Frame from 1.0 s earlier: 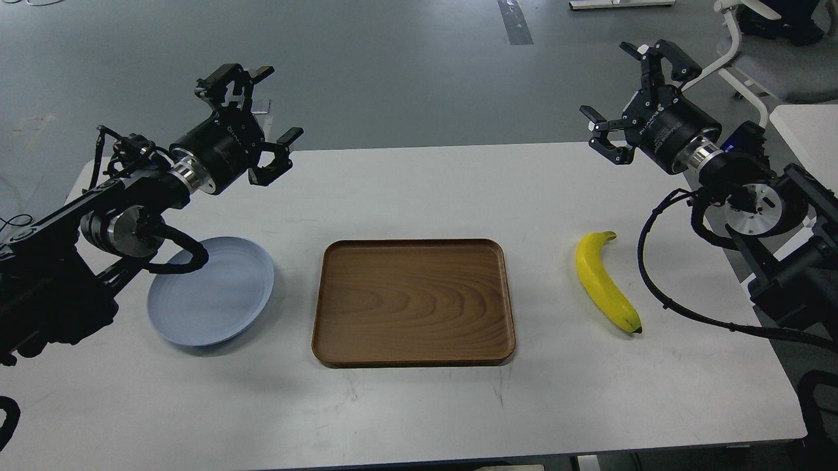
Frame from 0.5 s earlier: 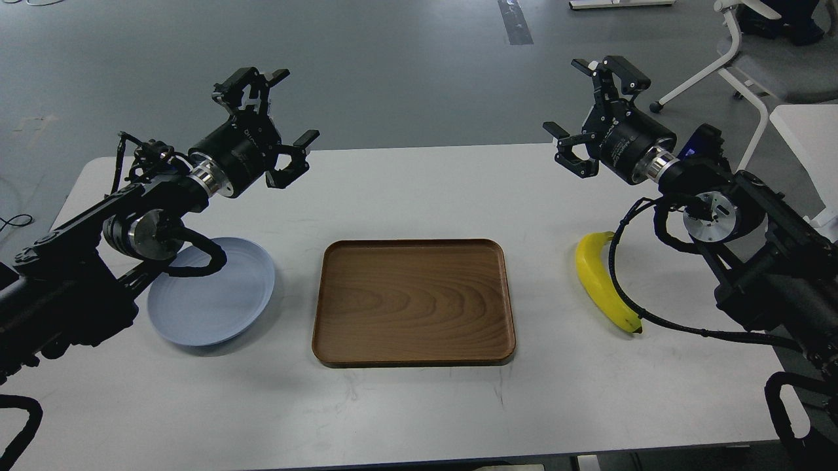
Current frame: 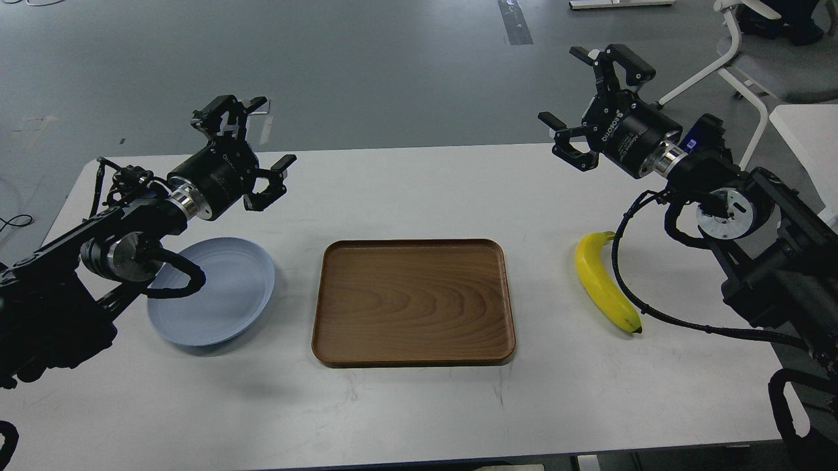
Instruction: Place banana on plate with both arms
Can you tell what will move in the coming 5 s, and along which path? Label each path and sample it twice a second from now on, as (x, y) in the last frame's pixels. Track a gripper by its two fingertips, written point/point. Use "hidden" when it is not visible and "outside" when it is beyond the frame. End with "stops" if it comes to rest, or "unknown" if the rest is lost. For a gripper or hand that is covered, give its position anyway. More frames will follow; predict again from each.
light blue plate: (211, 290) (211, 290) (211, 290) (211, 290) (211, 290) (211, 290) (211, 290) (211, 290) (211, 290) (204, 293) (254, 268)
robot's left gripper: (257, 96)/(287, 149) (253, 93)/(284, 145) (236, 100)/(267, 149) (239, 99)/(268, 149) (232, 178)/(194, 180) (184, 257)/(140, 253) (171, 280)/(133, 278) (169, 278)/(142, 278) (162, 282)/(144, 282) (156, 284)/(156, 284) (188, 230)/(188, 230)
robot's right gripper: (579, 46)/(546, 107) (582, 47)/(550, 106) (561, 51)/(537, 111) (544, 56)/(521, 116) (542, 64)/(520, 124) (542, 72)/(520, 130) (542, 73)/(520, 132) (543, 79)/(521, 137) (543, 83)/(522, 140) (543, 90)/(522, 147) (562, 83)/(539, 140)

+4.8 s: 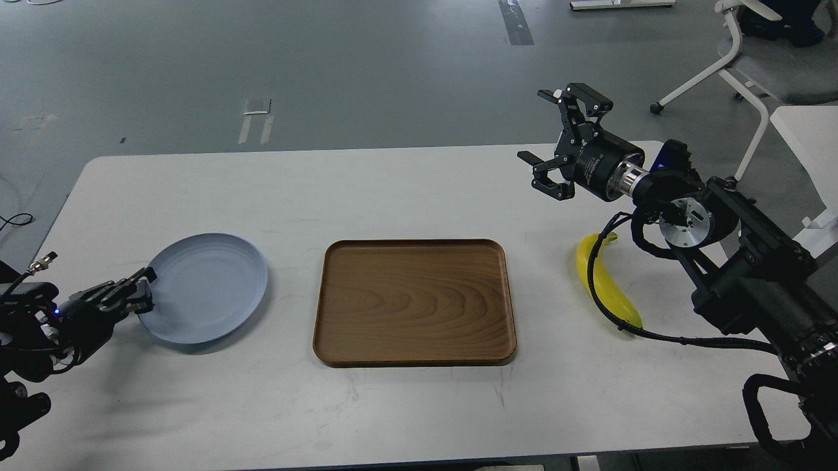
light blue plate: (203, 288) (340, 236) (391, 276) (409, 296) stops
yellow banana: (602, 284) (602, 284) (602, 284) (602, 284) (602, 284) (602, 284) (603, 282) (579, 269) (523, 272) (456, 291) (430, 292)
robot's left gripper: (156, 268)/(156, 268) (295, 200)/(295, 200) (381, 245)/(381, 245) (390, 261)/(358, 244) (373, 122)/(344, 141) (255, 43)/(270, 96) (229, 43)/(247, 96) (219, 51)/(236, 104) (220, 54)/(236, 106) (205, 63)/(221, 114) (201, 61)/(218, 113)
robot's right gripper: (546, 89)/(524, 146) (597, 71)/(572, 128) (614, 77)/(587, 134) (613, 75)/(586, 132) (616, 111)/(630, 156) (588, 262)/(630, 248) (600, 279)/(619, 273) (580, 282)/(591, 279) (428, 267)/(436, 260) (421, 322)/(428, 313) (424, 307)/(432, 297)

